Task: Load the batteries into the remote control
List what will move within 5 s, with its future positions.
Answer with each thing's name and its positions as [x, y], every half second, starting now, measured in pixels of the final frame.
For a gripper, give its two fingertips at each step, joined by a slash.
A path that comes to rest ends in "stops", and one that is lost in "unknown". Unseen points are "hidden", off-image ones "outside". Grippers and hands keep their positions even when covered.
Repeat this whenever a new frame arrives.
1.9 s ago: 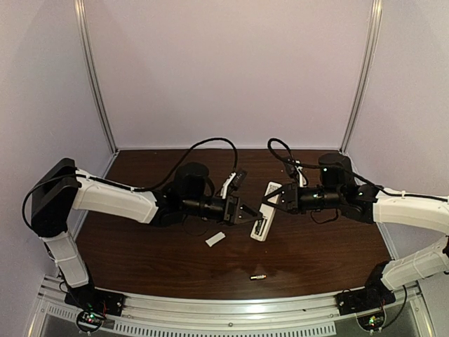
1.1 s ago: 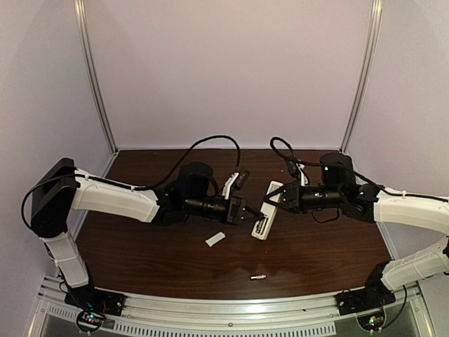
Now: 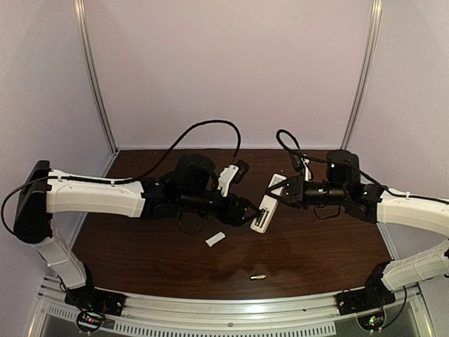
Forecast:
white remote control: [269, 204] [287, 204] [304, 207] [308, 209] stops
black battery: [261, 218] [280, 216] [297, 218] [300, 221] stops
gold and black battery: [258, 277] [258, 277] [258, 277] [258, 278] hidden hidden [187, 239] [197, 237] [202, 237] stops
robot's left gripper: [247, 206]/[260, 213] [240, 235]/[246, 246] [262, 267]/[264, 276] [263, 272]/[265, 279] [257, 269]/[257, 271] [219, 228]/[222, 229] [186, 232]/[188, 231] [193, 234]/[195, 232] [199, 236]/[200, 234] [199, 238]/[205, 231] [188, 230]/[200, 221]
robot's right gripper: [266, 191]/[269, 193] [287, 193]/[289, 195] [305, 196]/[307, 199] [310, 198]/[312, 201] stops

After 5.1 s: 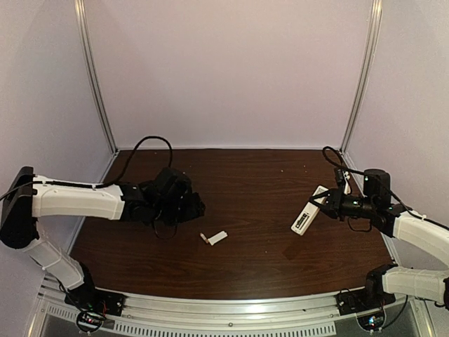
white remote control: [310, 210] [310, 210] [309, 211] [306, 211] [304, 211] [301, 211] [299, 211] [291, 212] [283, 213] [281, 215] [280, 216]
black battery: [302, 221] [302, 222] [301, 222] [299, 222] [296, 222] [294, 222] [291, 223] [283, 224] [275, 225] [274, 226] [273, 227]
gold and black battery: [204, 238] [204, 238] [209, 234] [218, 226] [227, 218] [236, 210] [245, 202] [257, 216] [267, 232] stops
robot's left gripper: [185, 213]/[204, 207] [194, 199]/[201, 223] [206, 224]/[201, 240] [207, 231]/[202, 242] [203, 237]/[201, 242] [204, 247]/[204, 249] [242, 205]/[243, 207] [262, 221]/[264, 223] [268, 233]/[269, 234] stops
robot's right gripper: [310, 199]/[312, 202] [310, 200]/[311, 202] [309, 199]/[311, 202] [309, 200]/[311, 202] [309, 200]/[310, 203] [308, 200]/[310, 202] [300, 200]/[301, 203] [285, 203]/[286, 205] [281, 202]/[282, 205] stops

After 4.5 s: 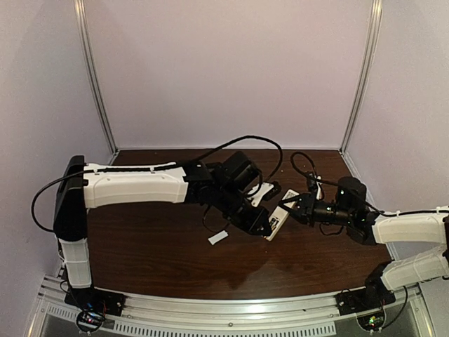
white remote control: [281, 215] [279, 216] [278, 217] [279, 218] [280, 217] [285, 215] [292, 216] stops
black battery: [274, 226] [272, 227] [271, 228] [272, 229] [273, 228] [278, 226] [284, 226] stops
gold and black battery: [268, 232] [267, 232] [265, 232] [265, 234] [251, 253] [233, 277] [235, 284] [232, 280] [220, 262] [206, 252] [204, 255]
robot's left gripper: [268, 233]/[270, 234] [267, 234]/[269, 235] [268, 232]/[270, 233] [266, 232]/[271, 234] [265, 231]/[269, 233] [235, 230]/[244, 238] [235, 280]/[240, 292] [237, 279]/[237, 281] [220, 250]/[221, 251] [202, 250]/[204, 250] [197, 252]/[211, 246]
robot's right gripper: [279, 203]/[280, 206] [278, 205]/[280, 208] [277, 206]/[279, 209] [278, 207]/[279, 210] [278, 207]/[280, 210] [288, 203]/[289, 206] [293, 205]/[294, 207] stops

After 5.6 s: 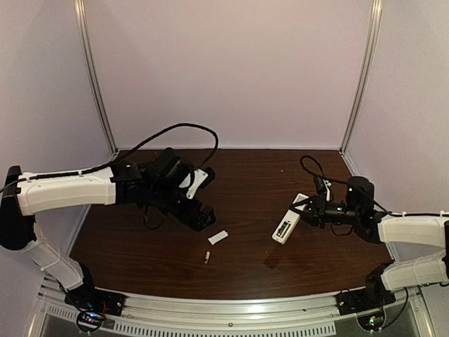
white remote control: [290, 218] [287, 223] [287, 225] [287, 226] [286, 227] [286, 227] [286, 226] [286, 225] [286, 224] [284, 220] [271, 220]
black battery: [283, 230] [282, 235] [282, 238] [282, 238] [282, 239] [282, 239] [282, 239] [282, 238] [282, 236] [278, 232] [265, 231]
gold and black battery: [207, 257] [207, 257] [207, 257] [208, 257] [215, 256] [220, 253] hidden hidden [219, 249] [226, 244] [232, 222]
robot's left gripper: [193, 206]/[214, 221] [208, 228]/[201, 257] [209, 240]/[197, 262] [216, 244]/[205, 262] [221, 252]/[215, 261] [221, 248]/[218, 254] [226, 249]/[225, 252] [219, 242]/[217, 251] [213, 248]/[212, 251] [221, 247]/[221, 249] [227, 222]/[229, 224]
robot's right gripper: [290, 207]/[291, 210] [285, 211]/[286, 215] [285, 214]/[285, 217] [285, 214]/[285, 217] [284, 215]/[285, 218] [284, 215]/[285, 218] [284, 214]/[285, 217] [284, 214]/[285, 217] [284, 213]/[285, 216] [283, 208]/[284, 212] [269, 209]/[269, 212]

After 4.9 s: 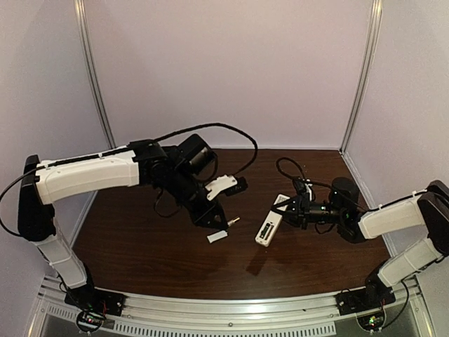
white remote control: [273, 220] [259, 217] [250, 215] [249, 215] [249, 217] [250, 217] [251, 217] stops
black battery: [267, 232] [252, 228] [243, 227] [242, 226] [242, 228] [243, 228] [244, 229] stops
gold and black battery: [232, 222] [234, 222] [238, 227] [240, 224] [240, 226] [241, 226] [242, 227] stops
robot's left gripper: [225, 226]/[226, 228] [225, 228]/[227, 230] [232, 235]/[234, 236] [232, 236]/[234, 237] [233, 237]/[236, 237] [235, 236]/[240, 238] [234, 233]/[245, 237] [225, 214]/[239, 221] [206, 201]/[219, 220] [227, 221]/[234, 240] [233, 221]/[238, 237]
robot's right gripper: [272, 208]/[272, 212] [256, 203]/[256, 206] [248, 203]/[248, 206] [248, 202]/[248, 206] [247, 205]/[248, 208] [249, 207]/[249, 211] stops

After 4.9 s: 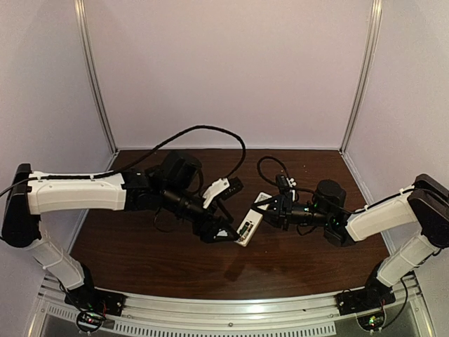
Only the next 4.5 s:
white remote control: [253, 219] [253, 219] [253, 218] [253, 218] [260, 215] [277, 209] [289, 210] [294, 212] stops
black battery: [246, 231] [246, 231] [247, 230] [248, 230] [254, 227] [270, 219] [282, 220] [287, 222] stops
gold and black battery: [244, 229] [245, 229] [245, 227] [246, 237] [247, 264] [250, 306] [258, 312] [258, 312] hidden hidden
robot's left gripper: [233, 221]/[238, 238] [237, 226]/[241, 240] [239, 228]/[242, 239] [242, 231]/[244, 238] [244, 231]/[246, 239] [228, 235]/[234, 251] [257, 291]/[259, 305] [262, 303]/[262, 316] [259, 306]/[260, 311] [248, 283]/[249, 285]
robot's right gripper: [252, 206]/[252, 210] [252, 207]/[252, 210] [252, 205]/[252, 208] [252, 204]/[252, 208] [252, 205]/[252, 208] [278, 198]/[279, 201] [289, 200]/[291, 203] [294, 200]/[296, 203] [297, 204]/[298, 207] [289, 203]/[290, 207]

